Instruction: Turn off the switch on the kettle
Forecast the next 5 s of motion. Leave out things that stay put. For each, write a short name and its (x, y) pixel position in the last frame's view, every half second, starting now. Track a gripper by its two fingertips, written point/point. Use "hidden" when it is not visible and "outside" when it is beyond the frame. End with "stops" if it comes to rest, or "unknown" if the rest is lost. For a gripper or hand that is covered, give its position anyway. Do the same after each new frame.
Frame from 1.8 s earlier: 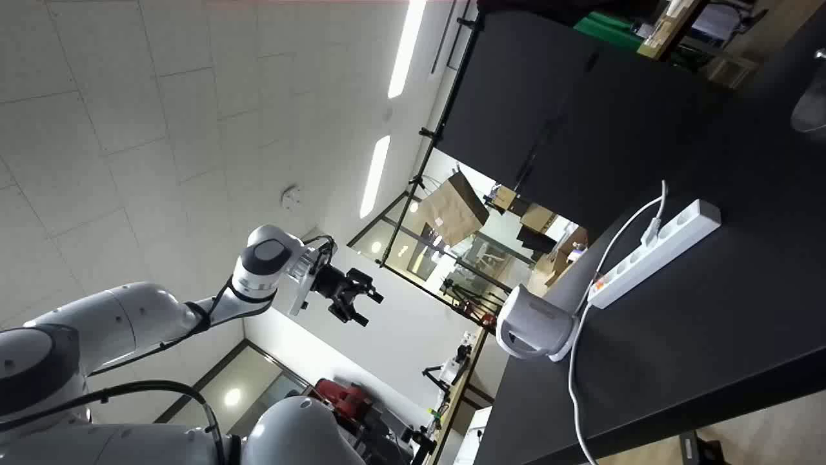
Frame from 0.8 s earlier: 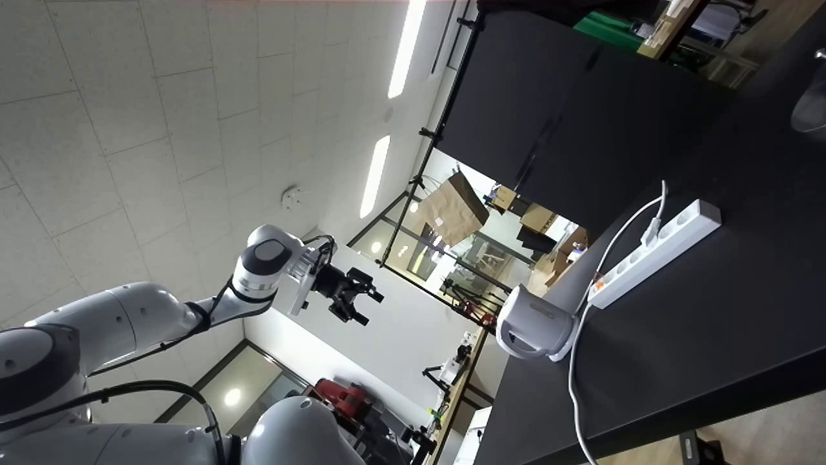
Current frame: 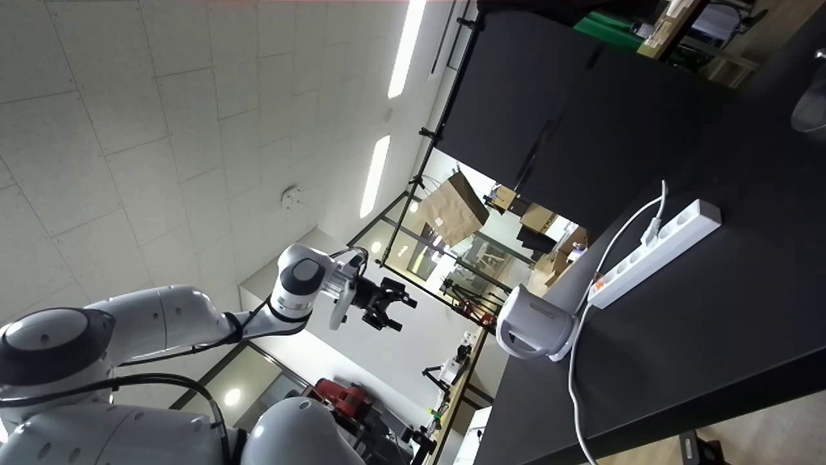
gripper: (416, 306)/(402, 328) (416, 305)/(402, 327) (427, 304)/(414, 324) (441, 312)/(429, 332) (442, 312)/(429, 332) (450, 316)/(438, 337) (466, 328)/(453, 346) (470, 323)/(457, 342) stops

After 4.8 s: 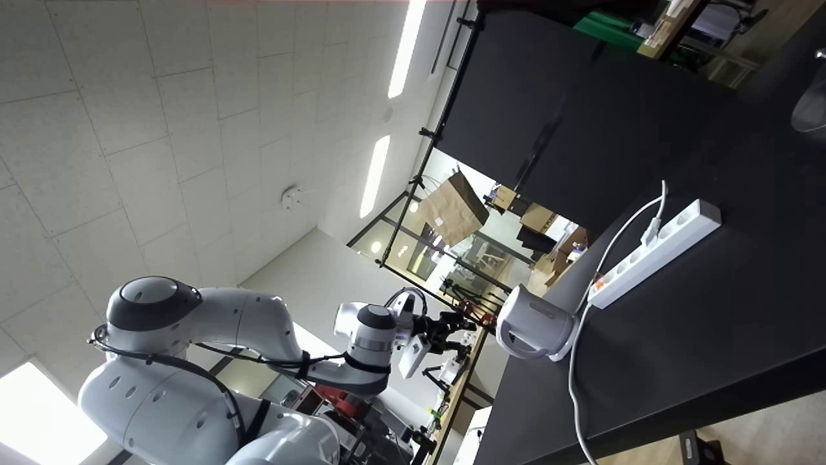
gripper: (474, 328)/(460, 346) (474, 324)/(460, 342) (475, 323)/(460, 340) (480, 327)/(463, 343) (491, 330)/(473, 346) (498, 334)/(480, 350) (496, 334)/(478, 350) (492, 327)/(475, 344) (486, 331)/(469, 348) stops

